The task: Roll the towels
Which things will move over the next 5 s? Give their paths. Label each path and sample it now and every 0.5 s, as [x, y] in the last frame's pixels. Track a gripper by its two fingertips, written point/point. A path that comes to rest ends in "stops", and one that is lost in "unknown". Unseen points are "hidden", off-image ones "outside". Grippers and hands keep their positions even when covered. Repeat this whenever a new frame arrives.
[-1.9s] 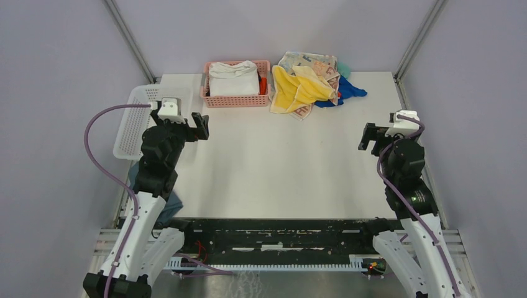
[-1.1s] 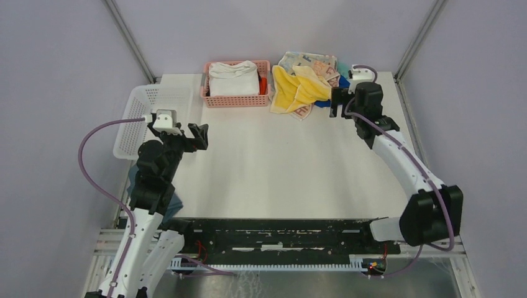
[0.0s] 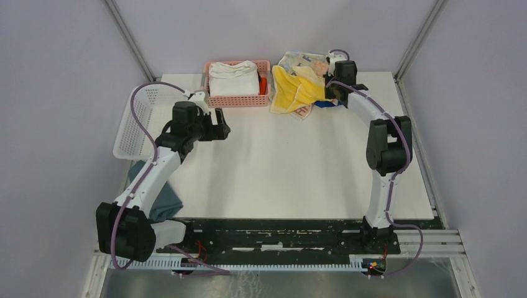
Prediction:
yellow towel: [298, 89] [321, 92] [332, 128] [286, 125] [271, 145] [296, 170] [296, 169] [302, 164] [300, 158] [288, 159] [278, 161]
robot's left gripper: [209, 130]/[229, 129] [223, 130]/[241, 129] [233, 133]/[250, 133] [217, 128]/[237, 126] [206, 125]/[227, 123] [223, 138]/[242, 136] [261, 156]/[277, 157] [285, 143]/[299, 142] [271, 120]/[280, 114] [223, 131]/[237, 124] [222, 167]/[238, 162]
robot's right gripper: [329, 90]/[329, 90] [368, 59]/[368, 59] [333, 86]/[333, 86] [275, 88]/[275, 88] [303, 121]/[303, 121] [339, 141]/[339, 141] [331, 142]/[331, 142] [328, 136]/[328, 136] [284, 134]/[284, 134] [249, 146]/[256, 140] [307, 156]/[317, 152]

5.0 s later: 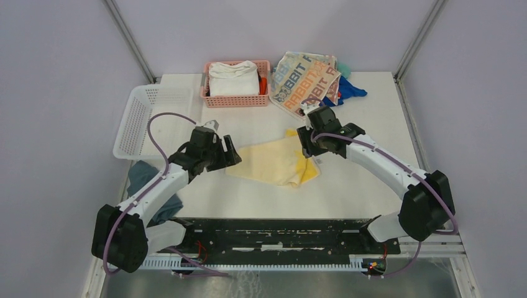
yellow towel: [278, 161] [278, 161] [278, 161] [278, 161] [278, 161] [278, 155] [283, 136] [289, 134] [282, 163] [284, 156] [284, 154]
robot's left gripper: [223, 163]/[240, 159] [215, 173]/[231, 168] [217, 174]/[232, 170] [218, 171]/[232, 169] [223, 173]/[231, 172] [227, 168]/[227, 168] [218, 102]/[218, 102] [211, 121]/[211, 121] [214, 140]/[214, 140] [226, 129]/[226, 129] [223, 138]/[223, 138]
robot's right gripper: [302, 153]/[313, 149] [315, 168]/[323, 166] [316, 173]/[321, 172] [317, 173]/[317, 173] [318, 172]/[318, 172] [324, 169]/[324, 169] [347, 125]/[347, 125] [360, 129]/[360, 129] [355, 146]/[355, 146] [343, 135]/[343, 135] [346, 142]/[346, 142]

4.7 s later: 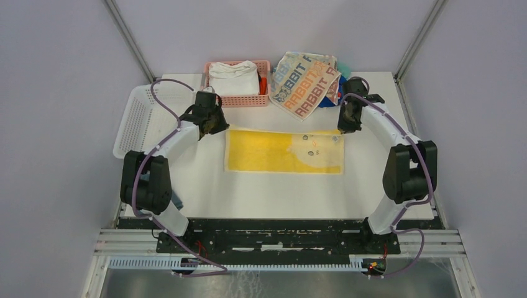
robot's left gripper: [226, 126]/[226, 126] [223, 151]/[223, 151] [223, 164]/[223, 164] [225, 165]/[225, 165] [227, 167]/[227, 167] [226, 174]/[230, 173] [226, 153]/[235, 150] [234, 154]/[237, 153] [231, 154]/[240, 150] [224, 148]/[238, 143] [220, 157]/[234, 152]
robot's right gripper: [344, 132]/[344, 132] [346, 155]/[346, 155] [342, 174]/[342, 174] [345, 172]/[345, 172] [348, 171]/[348, 171] [346, 168]/[353, 169] [343, 151]/[350, 152] [342, 148]/[346, 150] [343, 144]/[351, 146] [341, 150]/[350, 152] [340, 158]/[347, 159]

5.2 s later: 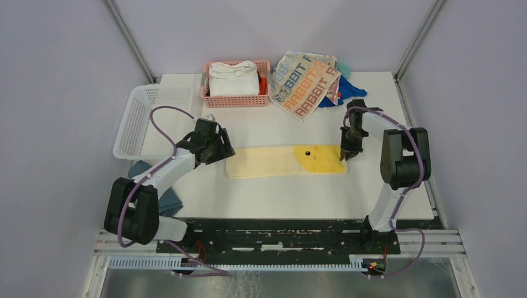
yellow towel: [286, 161] [308, 160] [300, 159] [295, 159] [291, 159] [290, 160] [289, 161] [288, 161] [287, 161] [287, 161] [284, 164]
robot's left gripper: [219, 158]/[234, 152] [221, 160]/[236, 155] [239, 161]/[250, 157] [256, 162]/[259, 160] [261, 164]/[262, 164] [262, 165]/[262, 164] [262, 166]/[263, 165] [261, 166]/[262, 166] [247, 169]/[253, 167] [262, 149]/[270, 148] [264, 175]/[265, 175]
robot's right gripper: [342, 159]/[344, 159] [365, 152]/[365, 152] [335, 141]/[335, 141] [296, 149]/[296, 149] [276, 152]/[276, 152] [270, 158]/[270, 158] [267, 160]/[267, 160] [265, 160]/[265, 160] [268, 164]/[275, 162] [300, 154]/[306, 155] [306, 161]/[311, 163]

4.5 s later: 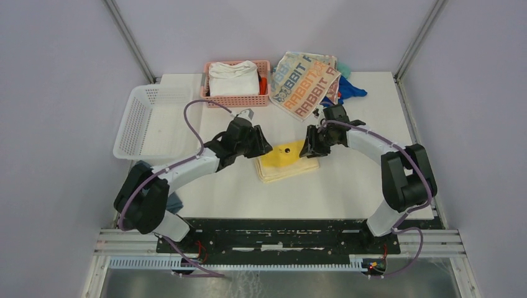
yellow towel: [287, 161] [284, 164] [281, 167] [275, 163] [269, 158] [272, 157] [276, 156] [277, 155] [277, 155] [277, 154] [276, 147]
robot's left gripper: [263, 150]/[271, 148] [264, 175]/[264, 175] [259, 179]/[259, 179] [253, 176]/[254, 175] [245, 141]/[252, 139] [233, 156]/[246, 151] [254, 139]/[263, 134] [258, 128]/[269, 125] [258, 155]/[270, 153] [258, 147]/[267, 146] [264, 136]/[267, 136]
robot's right gripper: [300, 155]/[306, 156] [306, 161]/[311, 163] [295, 142]/[299, 145] [295, 148]/[298, 151] [290, 169]/[297, 171] [290, 159]/[298, 159] [286, 172]/[293, 171] [290, 163]/[299, 160] [291, 136]/[298, 135] [286, 131]/[288, 131] [286, 130]/[292, 130]

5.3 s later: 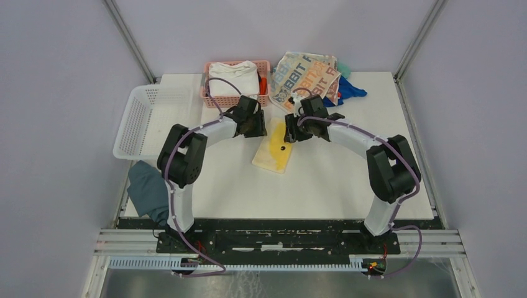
yellow towel: [275, 146] [275, 146] [276, 146] [275, 148] [274, 149] [274, 151] [274, 153] [273, 154] [270, 156] [265, 160] [263, 158]
robot's left gripper: [258, 134]/[266, 134] [230, 145]/[246, 140] [222, 165]/[240, 155] [229, 173]/[244, 161] [242, 172]/[253, 161] [250, 167]/[255, 162] [250, 167]/[251, 166] [250, 167]/[250, 167] [249, 168]/[250, 168] [238, 169]/[243, 161] [228, 177]/[235, 166]
robot's right gripper: [285, 140]/[292, 138] [278, 166]/[285, 159] [276, 172]/[280, 165] [277, 171]/[277, 171] [272, 174]/[272, 174] [270, 176]/[270, 176] [262, 177]/[266, 172] [261, 181]/[266, 174] [265, 180]/[267, 178] [263, 181]/[263, 181] [261, 174]/[261, 174]

